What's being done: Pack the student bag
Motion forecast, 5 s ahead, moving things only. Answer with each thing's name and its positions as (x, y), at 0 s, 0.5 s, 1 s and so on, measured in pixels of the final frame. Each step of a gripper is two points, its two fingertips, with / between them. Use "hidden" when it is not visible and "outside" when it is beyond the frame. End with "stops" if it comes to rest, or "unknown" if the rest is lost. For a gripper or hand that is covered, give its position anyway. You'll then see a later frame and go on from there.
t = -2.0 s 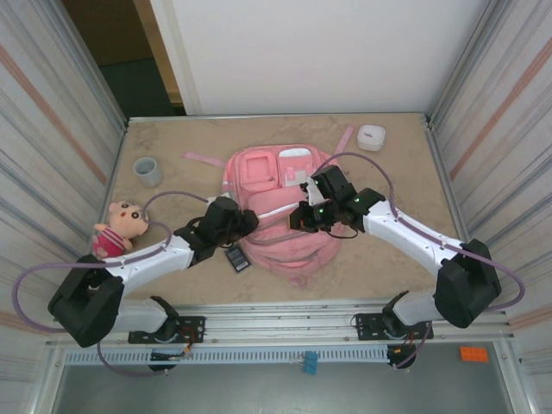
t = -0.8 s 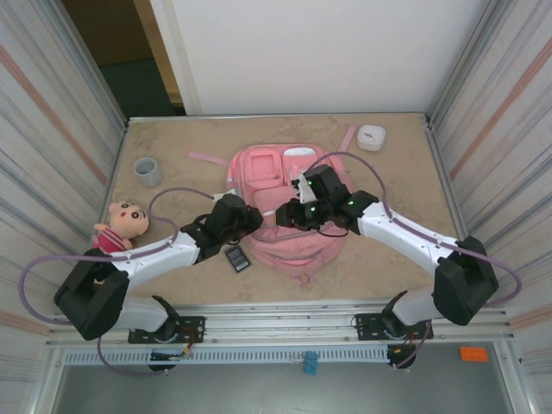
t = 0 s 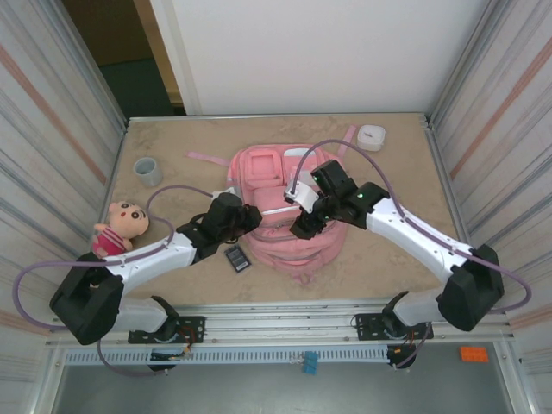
robot's left gripper: (259, 214)/(262, 213) (257, 214)/(261, 212) (259, 213)/(269, 211) (277, 222)/(283, 222) (269, 218)/(273, 218) (279, 224)/(288, 224) (278, 223)/(280, 223) (246, 216)/(247, 216) (220, 230)/(234, 220) (219, 258)/(236, 242) (223, 259)/(242, 244)
robot's right gripper: (293, 227)/(302, 209) (296, 218)/(297, 217) (298, 213)/(298, 212) (299, 212)/(299, 211) (300, 208)/(301, 207) (299, 209)/(299, 208) (302, 204)/(303, 203) (304, 201)/(304, 200) (300, 194)/(301, 193) (298, 190)/(298, 190) (302, 197)/(303, 196)

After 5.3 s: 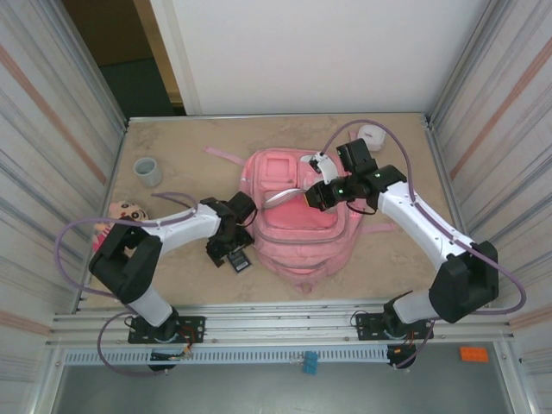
pink backpack: (301, 214) (307, 215) (307, 215) (307, 215) (307, 215) (306, 216) (307, 216) (307, 218) (306, 225) stops
small black rectangular device: (238, 258) (237, 260) (245, 246) (271, 223) hidden hidden hidden (307, 214) (305, 229) hidden hidden
robot's left gripper: (227, 260)/(246, 247) (230, 263)/(243, 252) (233, 251)/(247, 240) (263, 206)/(276, 216) (295, 217)/(293, 237) (302, 206)/(299, 224) (300, 201)/(299, 225) (291, 194)/(296, 217) (248, 197)/(265, 215) (243, 215)/(253, 235) (257, 222)/(258, 244)
robot's right gripper: (307, 198)/(308, 197) (313, 196)/(314, 196) (312, 196)/(313, 196) (310, 197)/(311, 197) (309, 197)/(310, 197) (311, 198)/(311, 197) (310, 198)/(311, 197) (311, 201)/(312, 200) (312, 240)/(312, 239) (317, 252)/(316, 236) (319, 255)/(319, 239)

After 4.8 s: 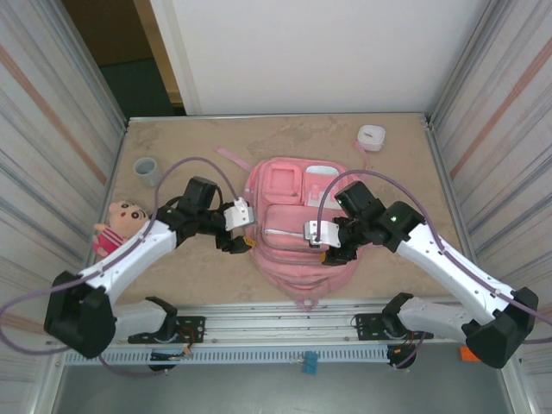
robot's left gripper: (253, 220)/(255, 242) (263, 221)/(263, 239) (264, 235)/(263, 244) (262, 240)/(262, 241) (262, 240)/(262, 241) (263, 241)/(264, 242) (272, 252)/(273, 255) (279, 256)/(280, 258) stops
robot's right gripper: (321, 256)/(320, 240) (315, 251)/(316, 235) (311, 248)/(312, 232) (303, 256)/(305, 237) (298, 247)/(301, 236) (298, 239)/(298, 238) (297, 237)/(297, 237) (299, 236)/(305, 222) (344, 216)/(356, 221) (343, 229)/(353, 237) (340, 238)/(345, 242)

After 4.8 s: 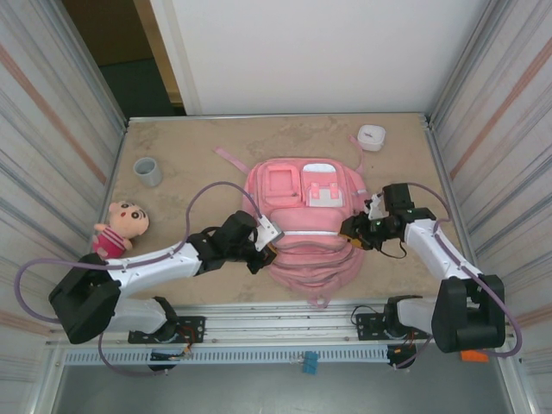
robot's left gripper: (277, 253)/(278, 254) (278, 255)/(280, 257) (283, 255)/(284, 257) (281, 253)/(282, 254) (282, 253)/(283, 254) (289, 254)/(294, 259) (282, 251)/(290, 262) (255, 219)/(263, 244) (284, 220)/(280, 244) (290, 235)/(290, 238) (289, 248)/(289, 252)
robot's right gripper: (340, 234)/(347, 239) (338, 238)/(341, 241) (333, 232)/(337, 237) (336, 231)/(344, 243) (338, 232)/(339, 235) (337, 229)/(338, 230) (333, 219)/(334, 220) (338, 215)/(339, 216) (338, 215)/(339, 216) (344, 209)/(345, 210) (338, 197)/(342, 202)

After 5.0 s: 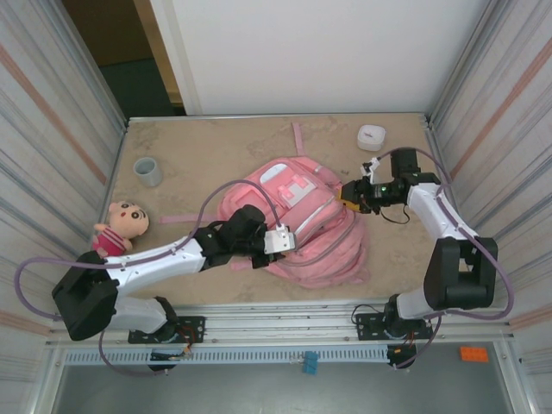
pink backpack: (297, 224) (295, 225) (294, 226) (294, 226) (293, 226) (290, 225) (286, 220) (281, 217) (277, 218) (275, 218) (263, 223)
robot's left gripper: (288, 248)/(289, 251) (292, 255)/(293, 258) (293, 256)/(294, 258) (292, 256)/(294, 258) (293, 250)/(294, 252) (280, 244)/(282, 247) (254, 230)/(266, 241) (232, 226)/(250, 224) (251, 251)/(262, 238) (256, 243)/(258, 237) (230, 238)/(231, 237)
robot's right gripper: (337, 198)/(342, 202) (338, 211)/(350, 210) (317, 262)/(328, 252) (300, 259)/(310, 248) (318, 242)/(319, 242) (325, 235)/(325, 235) (308, 243)/(308, 243) (286, 245)/(287, 245) (271, 247)/(271, 247) (271, 248)/(272, 248) (303, 234)/(303, 234)

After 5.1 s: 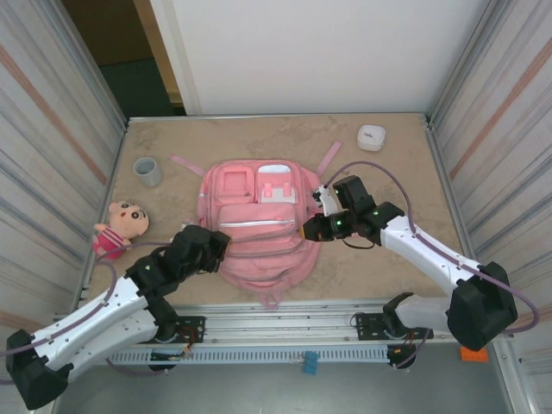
pink backpack: (260, 224) (263, 223) (263, 224) (263, 224) (264, 223) (263, 223) (263, 223) (263, 223) (263, 217) (282, 206) (293, 199)
robot's left gripper: (229, 240)/(230, 238) (223, 230)/(237, 217) (266, 212)/(275, 225) (299, 219)/(300, 235) (298, 228)/(298, 230) (295, 232)/(295, 234) (271, 200)/(285, 222) (214, 225)/(241, 224) (222, 252)/(242, 250) (248, 221)/(270, 220) (176, 164)/(215, 168)
robot's right gripper: (304, 233)/(305, 233) (307, 231)/(307, 231) (305, 230)/(305, 230) (304, 230)/(305, 230) (307, 228)/(308, 228) (303, 222)/(304, 222) (312, 192)/(328, 197) (294, 216)/(317, 218) (301, 234)/(315, 236) (326, 215)/(341, 220) (375, 152)/(407, 158)

